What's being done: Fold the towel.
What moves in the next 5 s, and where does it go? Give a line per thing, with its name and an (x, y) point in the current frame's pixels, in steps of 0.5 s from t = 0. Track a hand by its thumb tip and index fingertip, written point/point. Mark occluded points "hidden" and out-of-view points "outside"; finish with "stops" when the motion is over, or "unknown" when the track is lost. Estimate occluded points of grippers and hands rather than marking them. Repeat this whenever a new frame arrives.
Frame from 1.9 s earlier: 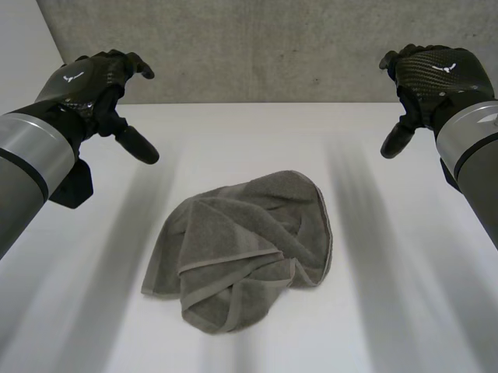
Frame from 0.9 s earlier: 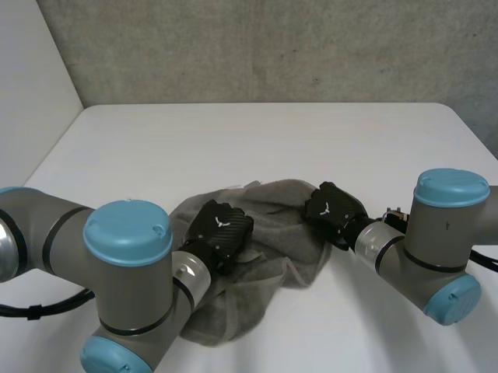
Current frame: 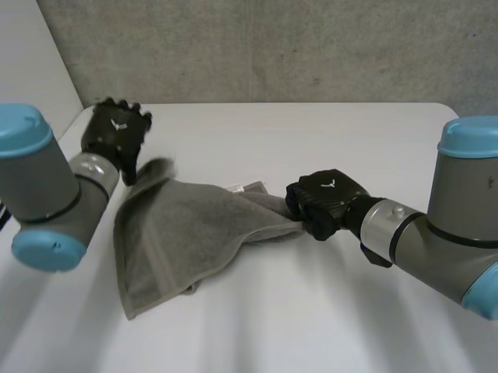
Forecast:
gray towel: (195, 229) (195, 231) (195, 231) (197, 192) (200, 196) (202, 236) (202, 236) (199, 233) (203, 231) (219, 226) (215, 214)
left robot hand: (130, 182)/(149, 118) (227, 276)/(238, 205) (241, 271)/(240, 218) (194, 131)/(197, 100) (156, 104)/(162, 89) (144, 221)/(158, 170) (173, 274)/(178, 211) (175, 272)/(171, 217) (166, 267)/(162, 223) (144, 247)/(147, 230) (135, 207)/(138, 190)
right robot hand: (306, 226)/(290, 210) (296, 231)/(283, 217) (295, 230)/(282, 217) (308, 107)/(295, 98) (300, 121)/(281, 93) (266, 227)/(241, 168) (261, 199)/(240, 158) (257, 196)/(242, 172) (271, 180)/(260, 168) (307, 187)/(296, 178) (303, 187)/(287, 176)

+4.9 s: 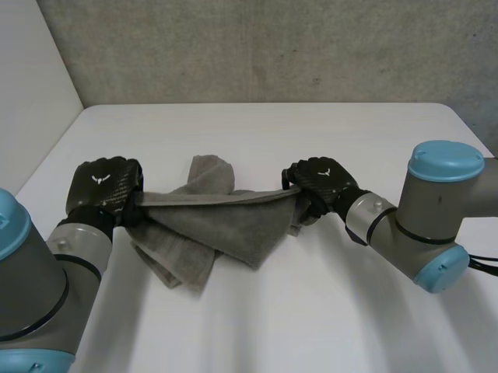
gray towel: (216, 220) (213, 192) (219, 140) (228, 163) (239, 104) (244, 110) (242, 180) (244, 180) (241, 168) (230, 134) (228, 130)
left robot hand: (137, 218)/(139, 200) (128, 166)/(132, 148) (122, 135)/(128, 116) (155, 142)/(156, 120) (124, 66)/(128, 49) (130, 107)/(138, 91) (154, 203)/(161, 185) (138, 199)/(144, 182) (102, 160)/(110, 142) (42, 72)/(50, 52) (39, 68)/(48, 46)
right robot hand: (302, 197)/(286, 186) (305, 146)/(292, 133) (344, 76)/(330, 54) (340, 86)/(324, 66) (318, 62)/(304, 45) (319, 128)/(303, 110) (327, 215)/(309, 198) (351, 212)/(334, 193) (380, 173)/(366, 154) (418, 67)/(408, 48) (420, 53)/(411, 32)

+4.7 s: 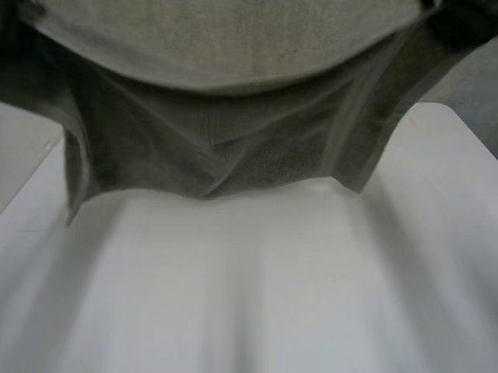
gray towel: (226, 120) (230, 136) (235, 152) (240, 167) (242, 168) (245, 169) (247, 174) (244, 182) (244, 188) (245, 192) (249, 192)
left robot hand: (17, 37)/(26, 16) (54, 88)/(63, 67) (90, 138)/(100, 119) (127, 189)/(136, 170) (103, 190)/(113, 170) (78, 191)/(89, 170) (56, 181)/(67, 158) (96, 157)/(104, 138) (103, 167)/(111, 131) (100, 193)/(106, 135) (110, 204)/(112, 144)
right robot hand: (433, 25)/(425, 5) (411, 71)/(401, 51) (390, 117)/(378, 96) (369, 163)/(354, 141) (387, 162)/(373, 142) (405, 160)/(392, 143) (427, 149)/(413, 131) (393, 155)/(376, 136) (386, 159)/(363, 120) (392, 176)/(367, 129) (379, 199)/(360, 173)

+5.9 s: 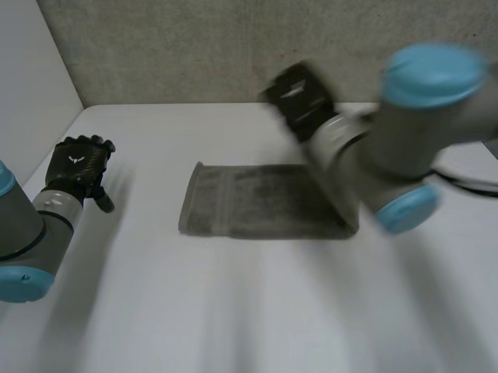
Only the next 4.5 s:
gray towel: (282, 193) (261, 201) (261, 201) (261, 201) (261, 201) (258, 207) (256, 212) stops
left robot hand: (110, 208)/(113, 148) (113, 212)/(117, 151) (119, 214)/(124, 153) (130, 211)/(136, 149) (170, 192)/(177, 126) (169, 195)/(175, 129) (168, 198)/(174, 131) (211, 240)/(216, 178) (219, 231)/(219, 167) (173, 143)/(164, 67)
right robot hand: (284, 115)/(267, 96) (272, 213)/(255, 185) (342, 229)/(319, 197) (342, 225)/(323, 195) (339, 236)/(318, 200) (296, 253)/(261, 208) (254, 269)/(205, 216) (275, 255)/(241, 199) (311, 214)/(292, 149) (371, 134)/(366, 49)

